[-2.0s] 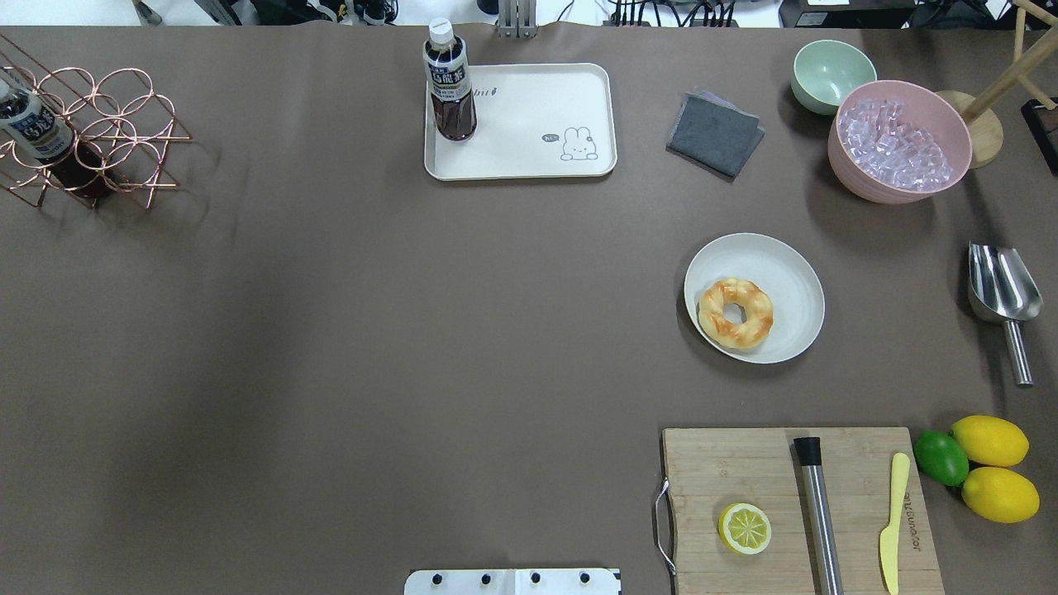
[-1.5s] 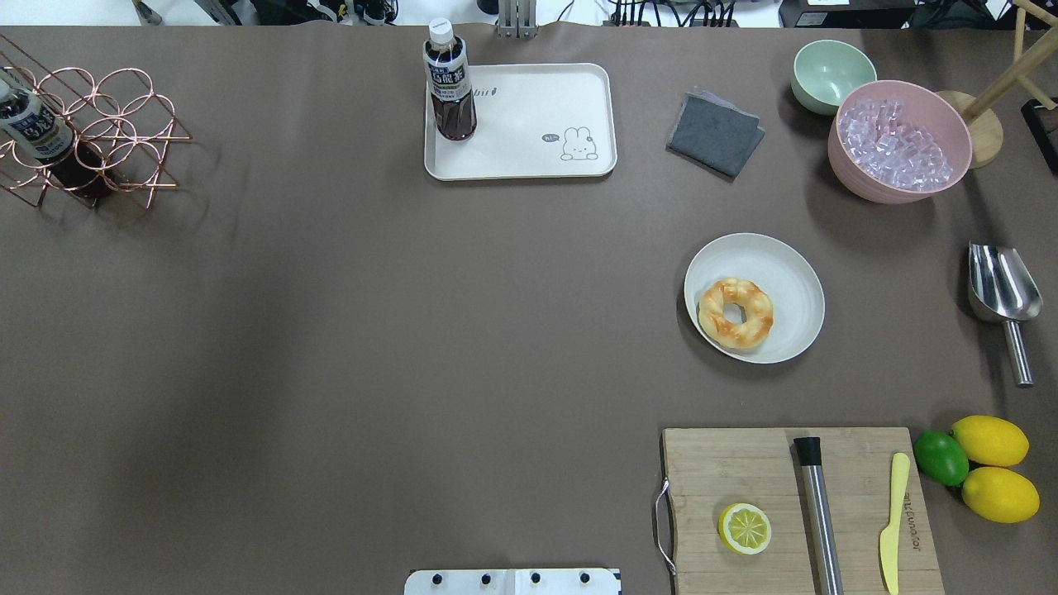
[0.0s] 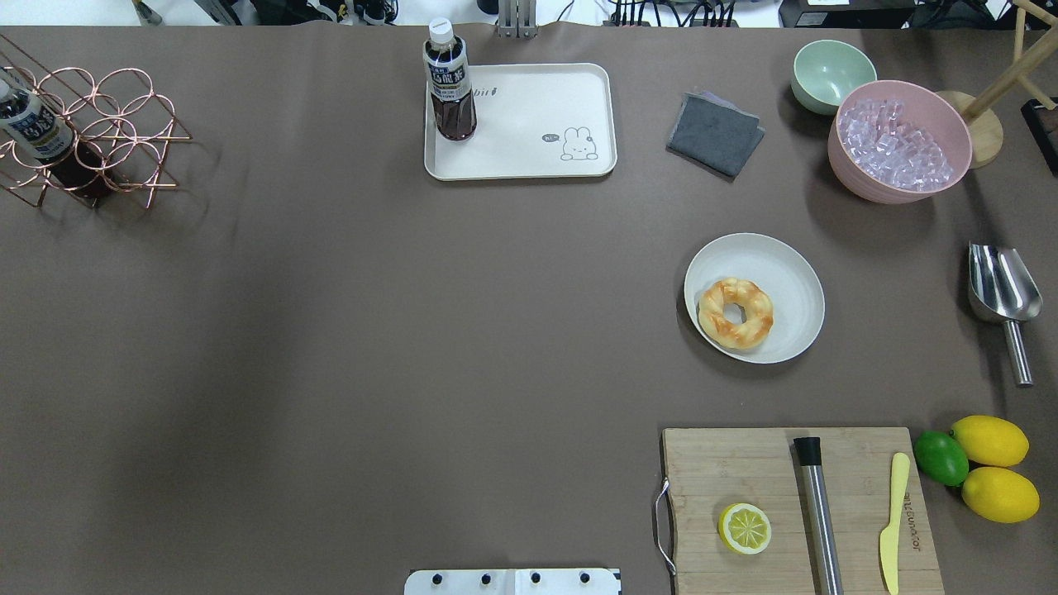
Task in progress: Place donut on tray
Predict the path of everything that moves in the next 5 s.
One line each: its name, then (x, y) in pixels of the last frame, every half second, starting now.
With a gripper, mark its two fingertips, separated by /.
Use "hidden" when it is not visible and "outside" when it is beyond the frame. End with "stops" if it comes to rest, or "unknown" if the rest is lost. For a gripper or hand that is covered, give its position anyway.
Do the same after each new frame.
black robot gripper: outside outside outside outside outside outside outside (868, 264)/(873, 258) (809, 284)/(814, 275) (797, 292)/(800, 283) (792, 297)/(795, 289)

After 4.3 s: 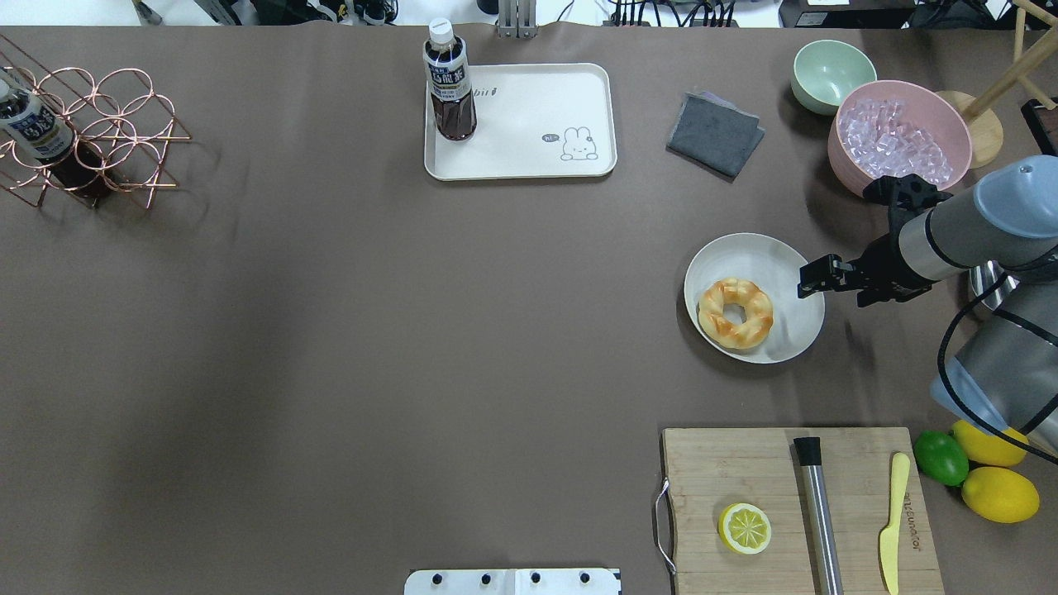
white round plate: (754, 297) (754, 297) (753, 298) (752, 299) (726, 274) (684, 221) (642, 169) (600, 126) (584, 112) (563, 98) (554, 99)
golden glazed donut: (736, 312) (736, 312) (735, 313) (734, 316) (707, 291) (664, 236) (622, 182) (582, 139) (564, 125) (545, 111) (534, 112)
black robot gripper: (798, 291)/(802, 281) (794, 296)/(797, 287) (803, 301)/(805, 294) (812, 302)/(815, 297) (789, 278)/(792, 272) (746, 229)/(750, 223) (704, 180)/(708, 174) (662, 136)/(662, 129) (643, 122)/(643, 115) (621, 109)/(621, 102) (607, 108)/(602, 96)

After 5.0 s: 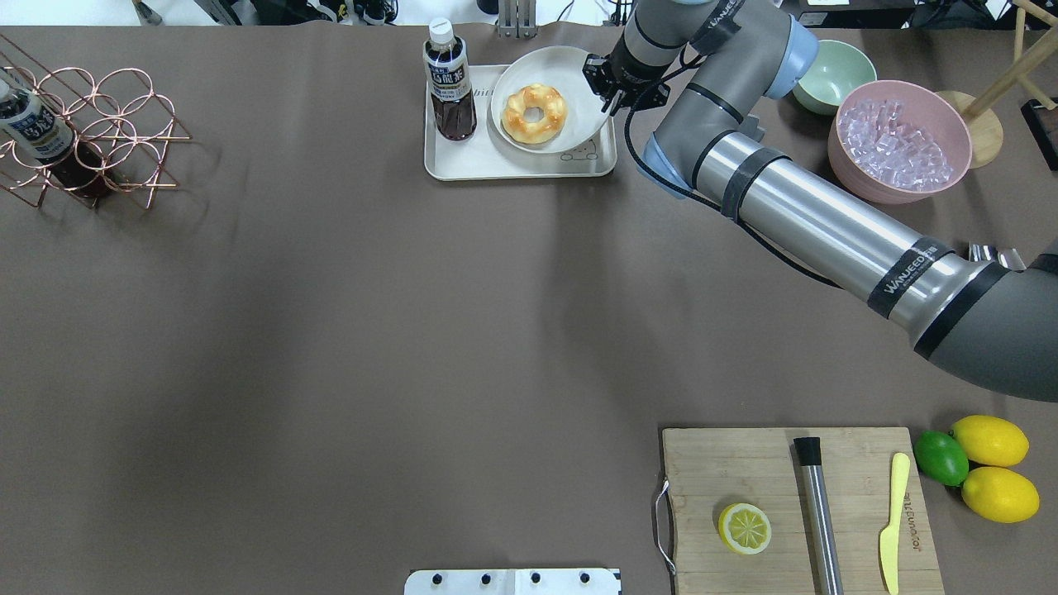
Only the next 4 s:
black robot gripper: (607, 107)/(602, 96) (591, 104)/(583, 87) (604, 87)/(600, 71) (660, 106)/(662, 87) (728, 128)/(735, 111) (977, 256)/(992, 248) outside outside outside

